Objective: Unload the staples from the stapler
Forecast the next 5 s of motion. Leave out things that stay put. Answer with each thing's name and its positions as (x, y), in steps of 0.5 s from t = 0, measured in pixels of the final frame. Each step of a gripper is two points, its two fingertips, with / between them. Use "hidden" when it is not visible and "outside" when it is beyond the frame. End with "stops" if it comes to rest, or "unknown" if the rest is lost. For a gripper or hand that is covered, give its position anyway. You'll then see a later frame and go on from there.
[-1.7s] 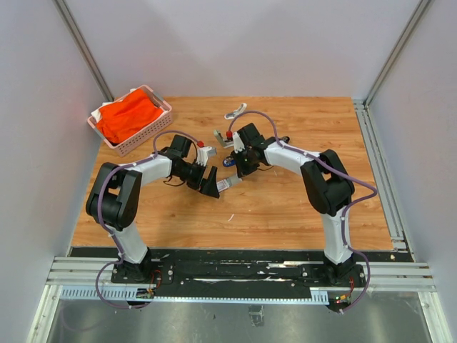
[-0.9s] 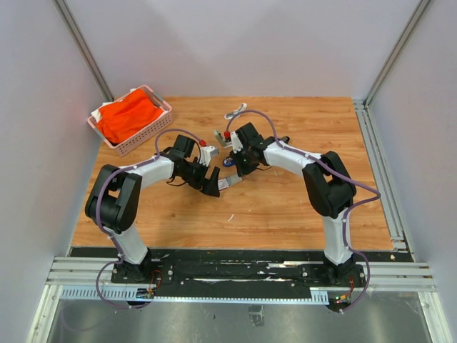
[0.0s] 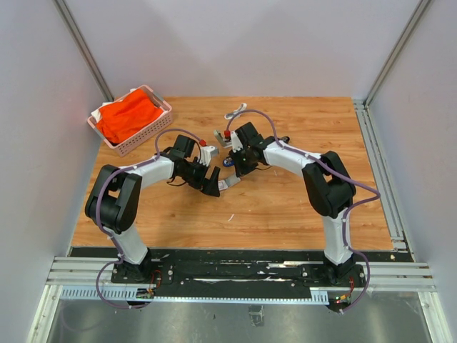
robot's left gripper: (205, 187)/(219, 195) (206, 187)/(220, 195) (205, 187)/(219, 195) (199, 179)/(212, 189) (202, 178)/(213, 188) (204, 180)/(215, 188) (206, 182)/(216, 189) (207, 185)/(217, 191) stops
robot's right gripper: (237, 176)/(238, 175) (237, 177)/(238, 177) (236, 177)/(241, 175) (242, 183)/(242, 169) (238, 189)/(231, 175) (233, 191)/(226, 177) (231, 189)/(225, 175) (230, 192)/(224, 178) (229, 191)/(223, 179) stops

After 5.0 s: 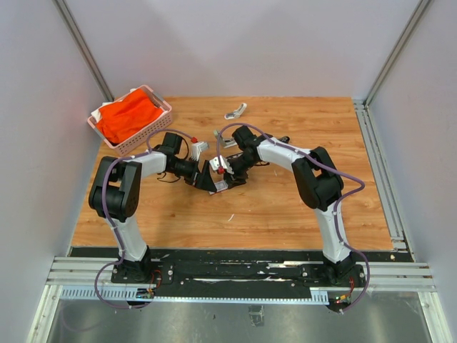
robot's left gripper: (208, 186)/(217, 190) (208, 186)/(218, 189) (207, 186)/(217, 190) (208, 186)/(218, 190) (203, 181)/(214, 186) (200, 189)/(210, 195) (207, 195)/(216, 202) (210, 194)/(219, 201) stops
robot's right gripper: (228, 189)/(224, 180) (227, 188)/(224, 180) (226, 188)/(224, 180) (228, 189)/(224, 176) (231, 178)/(231, 161) (240, 180)/(248, 171) (238, 184)/(247, 180) (236, 181)/(244, 178) (234, 181)/(242, 179) (233, 184)/(242, 182) (228, 185)/(236, 182)

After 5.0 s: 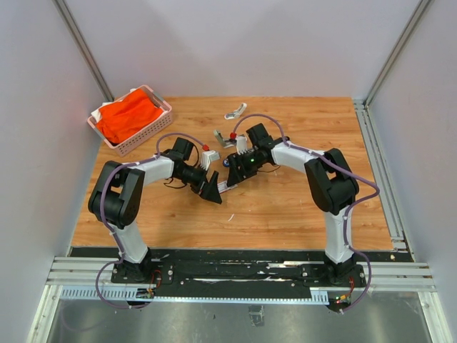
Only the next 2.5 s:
robot's left gripper: (213, 194)/(222, 202) (213, 194)/(222, 202) (213, 194)/(222, 201) (213, 183)/(224, 191) (199, 169)/(212, 178) (164, 156)/(183, 167)
robot's right gripper: (228, 185)/(236, 182) (223, 189)/(231, 185) (221, 190)/(228, 186) (229, 186)/(237, 182) (259, 164)/(272, 156) (304, 162)/(328, 151)

